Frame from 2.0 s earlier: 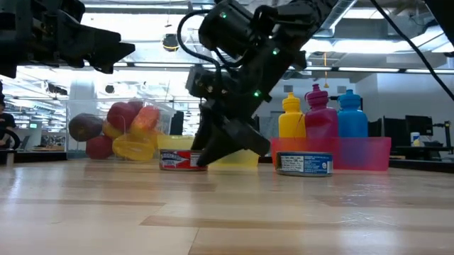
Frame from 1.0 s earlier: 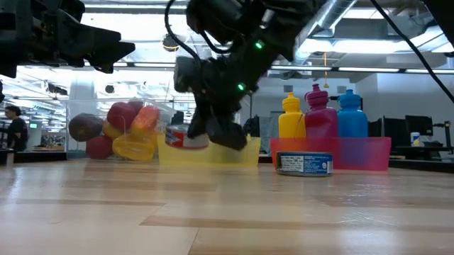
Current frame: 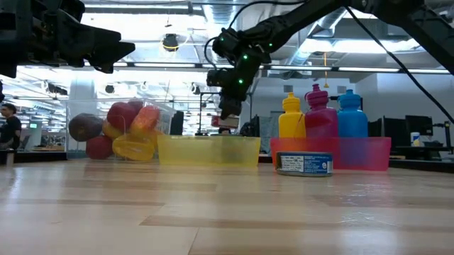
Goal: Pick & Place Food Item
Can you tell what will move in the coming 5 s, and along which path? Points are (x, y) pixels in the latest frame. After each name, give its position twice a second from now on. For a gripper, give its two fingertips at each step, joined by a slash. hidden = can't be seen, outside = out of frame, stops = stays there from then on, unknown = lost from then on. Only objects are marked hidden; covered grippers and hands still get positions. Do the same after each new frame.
red-labeled tuna can: (225, 122) (212, 123) (200, 124) (198, 135) (196, 146) (194, 157) stops
left gripper: (135, 47)/(121, 37) (135, 47)/(121, 37) (135, 47)/(121, 37) (135, 50)/(121, 40) (135, 53)/(121, 43) (135, 55)/(121, 45) (134, 42)/(115, 36) (134, 28)/(110, 27) (132, 24)/(106, 23) (127, 33)/(104, 27) (123, 43)/(101, 30)
right gripper: (223, 119)/(225, 117) (212, 119)/(214, 117) (201, 120)/(203, 118) (199, 126)/(200, 124) (198, 133)/(197, 130) (196, 140)/(194, 136) outside outside outside outside (318, 156)/(306, 147)

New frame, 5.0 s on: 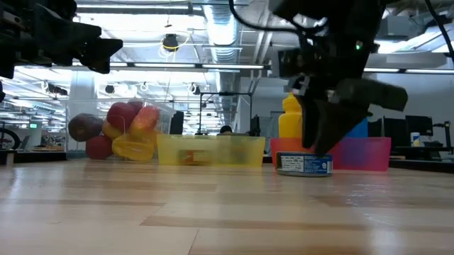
blue-labeled tuna can: (304, 164) (281, 158) (258, 153) (238, 153) (221, 161) (221, 161) (222, 161) (218, 140) (209, 119) (198, 121) (193, 143)
left gripper: (123, 43)/(101, 30) (125, 46)/(106, 34) (128, 49)/(111, 37) (129, 50)/(114, 39) (128, 51)/(112, 39) (128, 57)/(112, 46) (130, 58)/(115, 48) stops
right gripper: (318, 156)/(306, 147) (294, 146)/(286, 140) (269, 136)/(265, 132) (246, 124)/(243, 122) (223, 111)/(219, 107) (225, 142)/(215, 134) (230, 161)/(227, 151) (224, 139)/(222, 133) (212, 116)/(212, 113) (197, 116)/(198, 114) (189, 138)/(190, 136)

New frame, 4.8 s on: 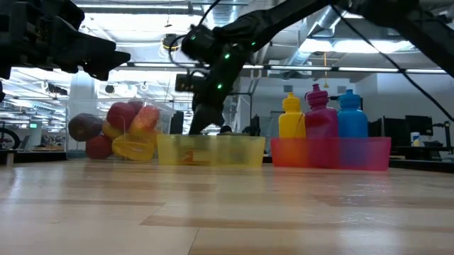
left gripper: (131, 57)/(116, 46) (131, 54)/(115, 43) (127, 44)/(111, 31) (124, 40)/(106, 26) (126, 34)/(109, 19) (120, 36)/(100, 20) (113, 38)/(91, 21) (106, 30)/(80, 12) (105, 33)/(78, 15) (111, 47)/(89, 31) (111, 47)/(89, 30)
right gripper: (191, 138)/(192, 136) (177, 113)/(180, 109) (132, 9)/(140, 6) outside outside outside (299, 0)/(306, 0) (326, 22)/(351, 6) (359, 50)/(384, 22) (376, 61)/(390, 31) (385, 47)/(410, 16)

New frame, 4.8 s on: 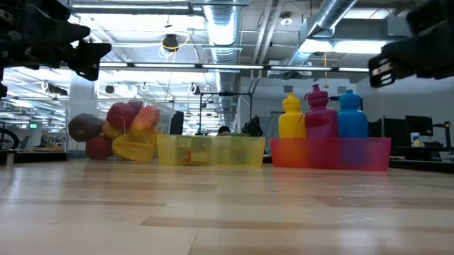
left gripper: (111, 47)/(90, 31) (109, 45)/(87, 27) stops
right gripper: (382, 48)/(407, 16) (389, 45)/(414, 15) (397, 43)/(421, 13) stops

